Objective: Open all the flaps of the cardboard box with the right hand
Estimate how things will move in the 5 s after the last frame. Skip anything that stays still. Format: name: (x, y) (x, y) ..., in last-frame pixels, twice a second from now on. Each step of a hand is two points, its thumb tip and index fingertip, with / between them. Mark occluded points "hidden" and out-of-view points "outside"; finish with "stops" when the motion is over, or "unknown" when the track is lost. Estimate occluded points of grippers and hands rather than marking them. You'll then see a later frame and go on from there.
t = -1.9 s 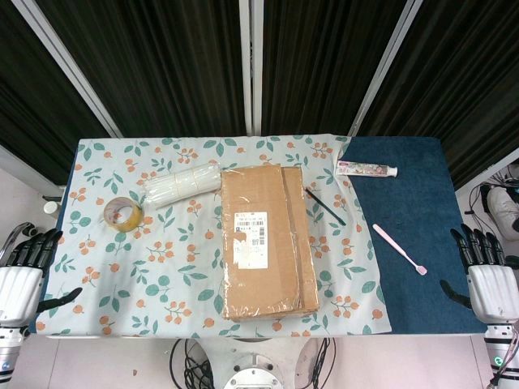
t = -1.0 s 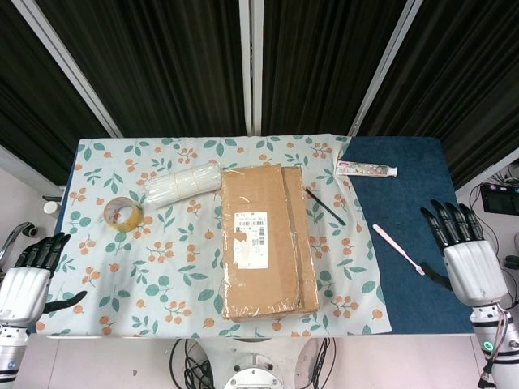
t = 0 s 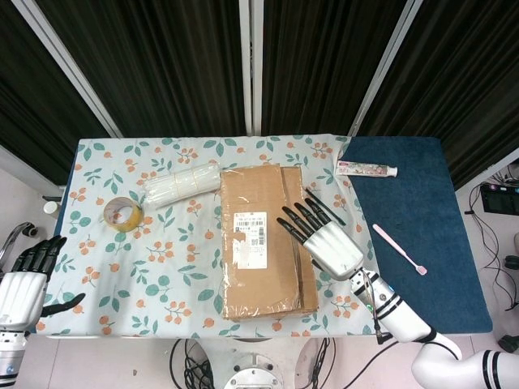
brown cardboard box: (268, 241) (265, 241) (266, 241) (265, 240) (263, 241) (253, 243) (258, 242) (259, 242) (259, 242) (263, 242) (266, 241)
left robot hand: (85, 294)/(66, 237) (81, 293)/(62, 236) (81, 292)/(61, 235) (76, 291)/(55, 235) (73, 289)/(52, 233) (70, 289)/(49, 233) (76, 291)/(58, 234) stops
right robot hand: (308, 255)/(277, 219) (300, 253)/(271, 219) (288, 254)/(256, 223) (267, 253)/(229, 221) (226, 257)/(185, 224) (202, 260)/(156, 229) (234, 255)/(216, 238) (243, 265)/(230, 256) (240, 268)/(223, 261) (242, 266)/(228, 260) (251, 262)/(238, 252)

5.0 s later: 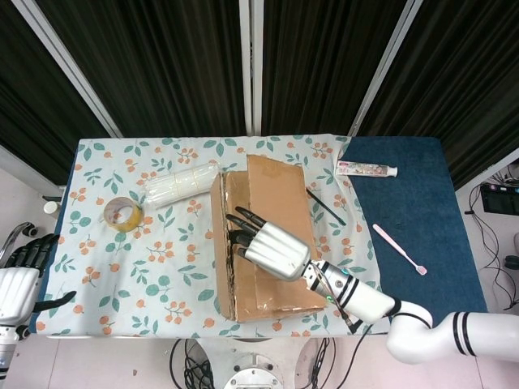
brown cardboard box: (266, 241) (268, 241) (275, 240) (294, 241) (274, 243) (273, 243) (273, 243) (272, 243) (270, 230) (271, 233) (272, 238)
left robot hand: (76, 292)/(59, 234) (88, 292)/(75, 234) (97, 293)/(90, 235) (105, 292)/(101, 234) (98, 293)/(90, 235) (87, 293)/(75, 236) (78, 293)/(64, 236) (70, 294)/(53, 236) (66, 294)/(48, 237) (67, 295)/(50, 237) (80, 295)/(65, 236)
right robot hand: (251, 262)/(238, 252) (299, 263)/(285, 247) (339, 262)/(324, 252) (386, 254)/(367, 241) (340, 251)/(310, 216) (278, 252)/(246, 214) (272, 237)/(246, 201) (258, 210)/(235, 172) (253, 151)/(231, 110) (246, 143)/(222, 97) (258, 175)/(237, 151)

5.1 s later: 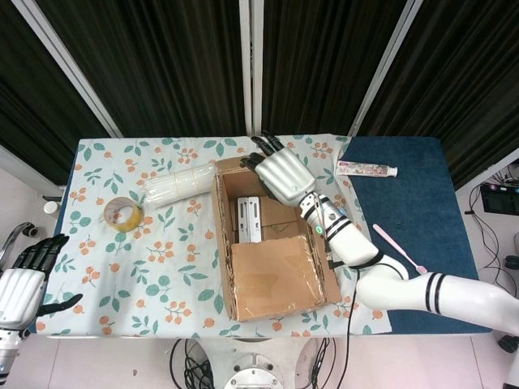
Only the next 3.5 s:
brown cardboard box: (272, 239) (272, 239) (272, 239) (274, 242) (276, 247) (277, 252) (278, 261) (279, 267)
left robot hand: (83, 295)/(69, 236) (80, 295)/(66, 237) (78, 295)/(63, 237) (81, 296)/(68, 238) (88, 298)/(77, 240) (94, 300)/(83, 242) stops
right robot hand: (261, 183)/(242, 165) (279, 227)/(260, 216) (271, 244)/(251, 233) (274, 251)/(256, 246) (285, 267)/(261, 259) (305, 292)/(271, 277) (326, 319)/(282, 296) (347, 314)/(304, 283)

